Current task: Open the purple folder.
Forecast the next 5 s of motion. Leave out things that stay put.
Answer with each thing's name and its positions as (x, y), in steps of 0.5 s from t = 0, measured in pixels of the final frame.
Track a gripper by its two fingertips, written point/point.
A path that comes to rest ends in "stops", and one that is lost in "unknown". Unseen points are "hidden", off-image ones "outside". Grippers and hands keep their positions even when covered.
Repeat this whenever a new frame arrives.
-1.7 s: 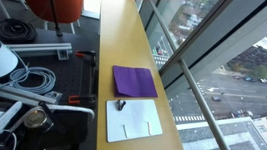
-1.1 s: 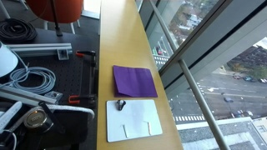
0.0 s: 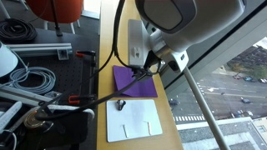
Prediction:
gripper: (133, 77)/(133, 58) (132, 89)/(132, 72) (129, 97)/(130, 80) (125, 98)/(126, 82) (121, 97)/(122, 82) (123, 97)/(123, 82) (122, 96)/(123, 81) (122, 95)/(122, 82) (120, 93)/(120, 87) (122, 90)/(122, 89) (135, 78)/(135, 78)

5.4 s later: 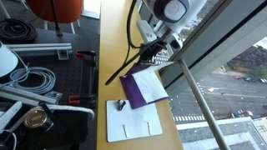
purple folder: (144, 82) (144, 80) (144, 78) (143, 77) (142, 76) (141, 76) (141, 76) (141, 76) (138, 78) (136, 80) (136, 80)
gripper: (138, 66)/(138, 66) (134, 59)/(134, 59) (131, 56)/(130, 56) (130, 52)/(130, 52) (126, 51)/(126, 51) (121, 50)/(121, 50) (121, 50)/(120, 49) (121, 52)/(117, 48) (123, 53)/(114, 44) (129, 49)/(119, 38) (132, 48)/(124, 35)

